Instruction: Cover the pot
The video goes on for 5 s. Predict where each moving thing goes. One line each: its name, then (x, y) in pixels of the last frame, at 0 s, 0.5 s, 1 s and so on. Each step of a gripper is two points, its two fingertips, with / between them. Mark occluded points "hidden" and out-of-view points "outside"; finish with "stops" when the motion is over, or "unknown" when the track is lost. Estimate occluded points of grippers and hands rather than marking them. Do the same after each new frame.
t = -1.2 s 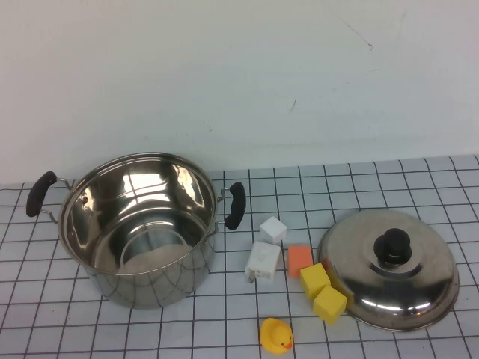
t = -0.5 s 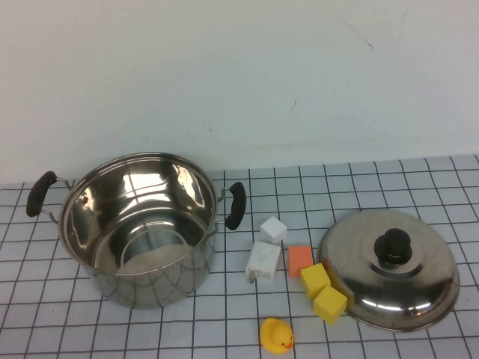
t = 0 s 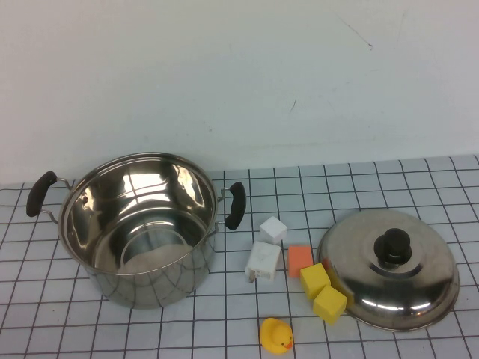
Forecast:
steel pot lid with black knob: (388, 269) (388, 269) (388, 269) (389, 269) (389, 269) (390, 269) (386, 231) (344, 178) (179, 174) (123, 199) (134, 196)
robot's right gripper: outside outside outside (448, 221)/outside (390, 232)/(430, 220) (387, 247)/(421, 238) (404, 222)/(428, 216) (345, 123)/(369, 105) (160, 144)/(181, 125) (94, 175)/(113, 155) (120, 165)/(141, 150)

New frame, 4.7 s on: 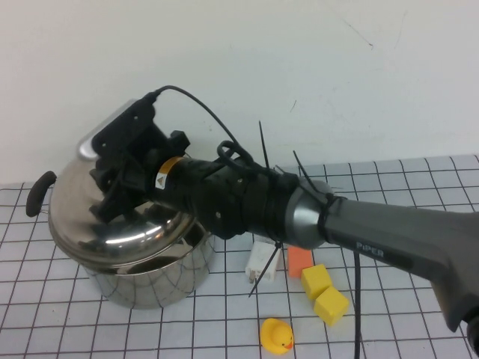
steel pot lid with black knob: (126, 202) (140, 191) (138, 207) stops
robot's right gripper: (105, 176)/(125, 159) (122, 167)/(143, 152) (122, 181)/(142, 166) (119, 183)/(139, 168) (113, 186)/(142, 161) (196, 156)/(197, 156) (370, 286)/(370, 286) outside outside outside outside

